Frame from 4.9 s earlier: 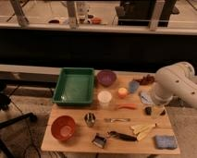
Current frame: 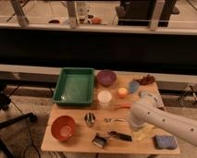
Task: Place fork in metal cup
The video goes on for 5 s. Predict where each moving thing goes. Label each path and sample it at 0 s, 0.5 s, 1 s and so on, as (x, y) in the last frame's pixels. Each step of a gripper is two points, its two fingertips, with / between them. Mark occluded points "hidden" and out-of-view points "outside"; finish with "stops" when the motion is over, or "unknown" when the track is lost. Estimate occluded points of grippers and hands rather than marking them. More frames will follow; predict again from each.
robot's right gripper: (135, 139)/(126, 117) (133, 133)/(125, 112) (131, 131)/(123, 110) (127, 130)/(119, 109) (123, 129)/(116, 109) (120, 128)/(114, 108) (119, 127)/(114, 108) (120, 127)/(116, 109) (120, 125)/(116, 112) (119, 125)/(116, 111) (118, 124)/(114, 111)

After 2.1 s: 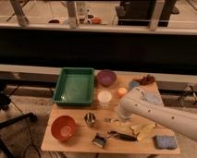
robot's right gripper: (122, 129)/(115, 109) (120, 128)/(114, 108) (119, 127)/(114, 108) (120, 127)/(116, 109) (120, 125)/(117, 112) (119, 125)/(115, 111) (118, 123)/(114, 111) (117, 118)/(116, 116) (118, 118)/(117, 117) (120, 118)/(119, 117) (120, 117)/(120, 116)

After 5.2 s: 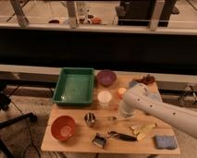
metal fork: (121, 118) (119, 117) (117, 116) (114, 118) (111, 119) (108, 121) (106, 122) (105, 123) (103, 124) stops
robot's right gripper: (120, 117)/(120, 115) (119, 116)/(119, 115) (116, 115)/(115, 114) (111, 116)/(110, 115) (108, 119)/(108, 118) (106, 121)/(105, 120) (104, 123)/(103, 122) (102, 124)/(102, 123) (103, 126)/(101, 123) (104, 129)/(100, 121) (104, 129)/(100, 122)

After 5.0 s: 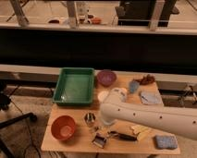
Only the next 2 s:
metal fork: (102, 124) (100, 122) (97, 118) (95, 115) (95, 115)
robot's right gripper: (104, 129)/(100, 122) (101, 124)/(100, 123) (97, 121)/(97, 120) (96, 117)/(95, 116) (96, 115)/(95, 114)

